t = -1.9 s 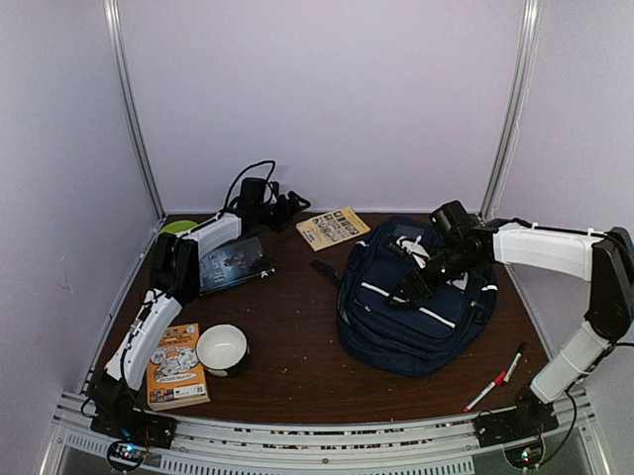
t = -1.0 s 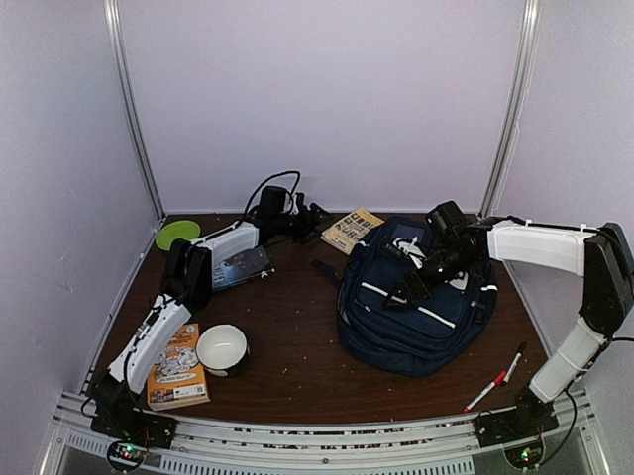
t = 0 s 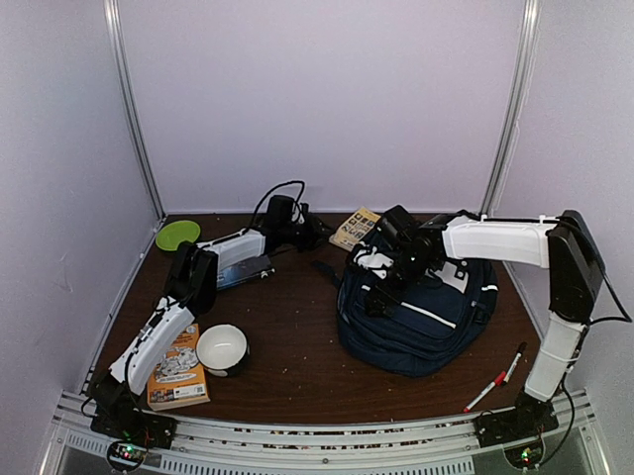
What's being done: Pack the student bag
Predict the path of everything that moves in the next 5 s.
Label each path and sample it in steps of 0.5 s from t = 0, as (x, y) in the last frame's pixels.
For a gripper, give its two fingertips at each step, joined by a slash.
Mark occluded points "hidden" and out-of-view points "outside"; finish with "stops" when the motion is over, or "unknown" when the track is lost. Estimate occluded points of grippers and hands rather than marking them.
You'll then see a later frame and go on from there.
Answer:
navy blue backpack: (416, 297) (417, 296) (423, 292) (431, 287) stops
robot's left gripper: (330, 239)/(335, 232) (334, 240)/(336, 237) (333, 246)/(333, 246) (316, 248)/(324, 241) (325, 238)/(338, 229) (331, 249)/(343, 245) (334, 251)/(340, 247) (309, 246)/(321, 239) (301, 224)/(312, 217) (303, 216)/(315, 208) (288, 207)/(300, 199)
robot's right gripper: (370, 313)/(387, 284) (372, 310)/(391, 284) (378, 304)/(397, 281) (390, 298)/(412, 277) (390, 298)/(411, 277) (389, 299)/(411, 278) (389, 298)/(410, 279) (349, 219)/(377, 207) (339, 244)/(360, 243) (337, 233)/(353, 236) (332, 224)/(342, 240)

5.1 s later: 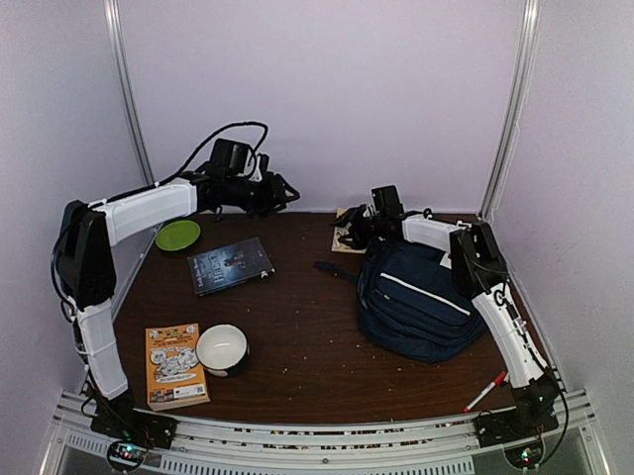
yellow paperback book: (354, 231) (351, 233) (348, 234) (344, 238) (330, 253) (330, 254) (330, 254) (330, 254) (326, 257) (320, 255) (314, 250)
robot's left gripper: (285, 205)/(298, 196) (278, 210)/(290, 201) (277, 213)/(289, 203) (279, 209)/(290, 199) (269, 248)/(284, 238) (271, 248)/(289, 239) (298, 245)/(315, 238) (303, 264)/(314, 260) (306, 265)/(306, 265) (303, 238)/(303, 238) (295, 237)/(295, 237)
robot's right gripper: (332, 224)/(340, 239) (330, 234)/(333, 244) (331, 240)/(331, 241) (330, 247)/(330, 247) (300, 279)/(300, 279) (303, 250)/(320, 260) (346, 247)/(368, 257) (330, 253)/(357, 270) (327, 254)/(353, 273) (321, 258)/(341, 278) (324, 259)/(328, 269)

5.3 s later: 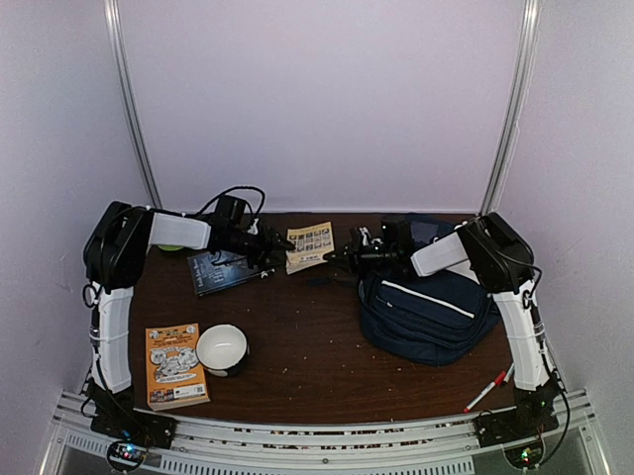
yellow paperback book: (310, 247) (313, 227) (315, 209) (313, 206) (306, 212) (289, 239) (285, 273) (285, 292) (299, 300) (347, 316) (392, 305)
robot's left gripper: (285, 261)/(294, 248) (279, 252)/(294, 230) (312, 224)/(315, 209) (307, 221)/(308, 220) (299, 219)/(299, 219) (278, 256)/(279, 256) (267, 288)/(268, 288) (269, 305)/(270, 304) (277, 309)/(278, 309) (331, 326)/(331, 326) (377, 316)/(378, 315)
robot's right gripper: (325, 258)/(326, 259) (331, 230)/(331, 231) (339, 236)/(340, 237) (342, 237)/(343, 237) (360, 225)/(374, 227) (409, 232)/(429, 215) (413, 352)/(413, 321) (408, 338)/(411, 315) (408, 328)/(408, 327) (423, 248)/(423, 247) (420, 230)/(421, 229)

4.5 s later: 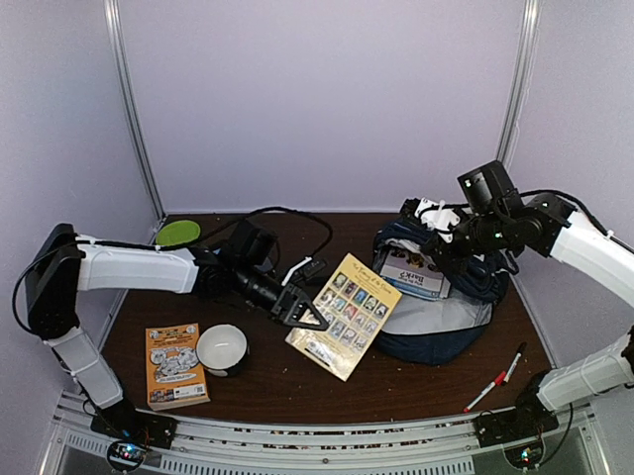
yellow paperback book: (344, 317) (390, 308) (408, 277) (386, 283) (363, 290) (372, 296) (380, 300) (385, 294) (390, 287) (394, 282) (393, 280)
navy blue backpack: (437, 289) (430, 294) (421, 294) (414, 297) (407, 301) stops
robot's left gripper: (325, 327)/(325, 326) (376, 317)/(376, 317) (399, 282)/(400, 281) (377, 294)/(392, 278) (336, 280)/(361, 270) (310, 279)/(340, 282) (319, 265)/(322, 267) (360, 341)/(360, 341) (363, 330)/(363, 330) (381, 292)/(381, 292) (350, 291)/(355, 309)
robot's right gripper: (422, 251)/(423, 250) (421, 230)/(421, 229) (414, 241)/(415, 240) (416, 238)/(417, 237) (417, 237)/(418, 236) (417, 237)/(418, 236) (412, 237)/(413, 236) (408, 236)/(408, 235) (409, 236)/(409, 235) stops

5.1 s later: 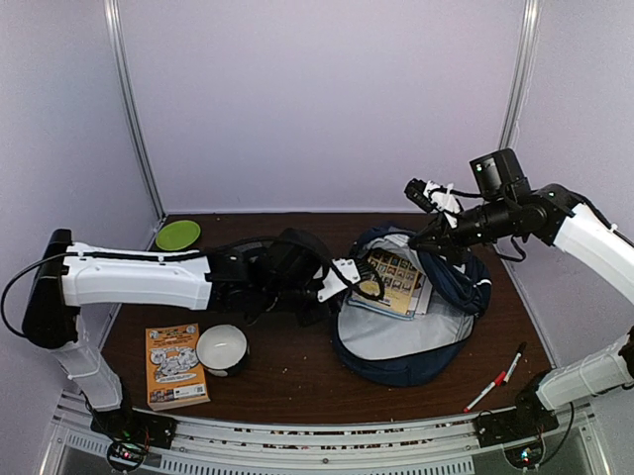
thick orange book: (176, 365) (176, 365) (176, 365) (179, 364) (183, 363) (194, 356) (208, 350) (218, 344) (210, 330) (200, 323) (194, 328)
white bowl with dark outside: (223, 350) (223, 350) (223, 350) (226, 349) (230, 348) (243, 346) (259, 343) (269, 340) stops
robot's left gripper: (329, 281)/(338, 304) (205, 262)/(243, 274) (137, 341)/(168, 330) (147, 373)/(177, 361) (152, 371)/(184, 352) (161, 350)/(171, 344) (183, 349)/(189, 344) (192, 346)/(192, 346) (185, 314)/(185, 314) (181, 293)/(181, 293) (172, 277)/(172, 277)
robot's right gripper: (411, 244)/(411, 243) (386, 307)/(386, 286) (357, 331)/(354, 312) (357, 336)/(353, 317) (357, 336)/(353, 318) (357, 336)/(353, 318) (357, 337)/(353, 320) (357, 338)/(353, 321) (300, 298)/(304, 285) (224, 286)/(234, 288) (204, 291)/(216, 298)

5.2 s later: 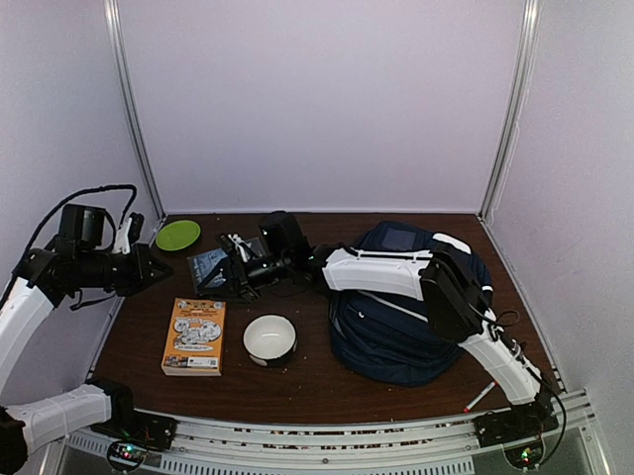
thick orange book: (194, 336) (194, 336) (198, 336) (207, 337) (218, 338) (224, 338) (226, 333) (204, 309) (196, 301) (195, 310) (192, 326)
robot's left gripper: (171, 271)/(171, 271) (158, 302)/(181, 292) (168, 322)/(189, 314) (191, 306)/(196, 303) (201, 315)/(208, 311) (214, 315)/(220, 313) (211, 304)/(211, 304) (192, 275)/(192, 275) (184, 264)/(184, 264) (180, 272)/(180, 272) (174, 299)/(174, 299)
robot's right gripper: (200, 290)/(212, 299) (199, 305)/(211, 312) (210, 310)/(222, 315) (215, 301)/(227, 304) (216, 300)/(228, 304) (217, 301)/(228, 304) (224, 299)/(237, 301) (234, 296)/(252, 301) (216, 313)/(236, 318) (201, 307)/(215, 316) (205, 319)/(210, 323)

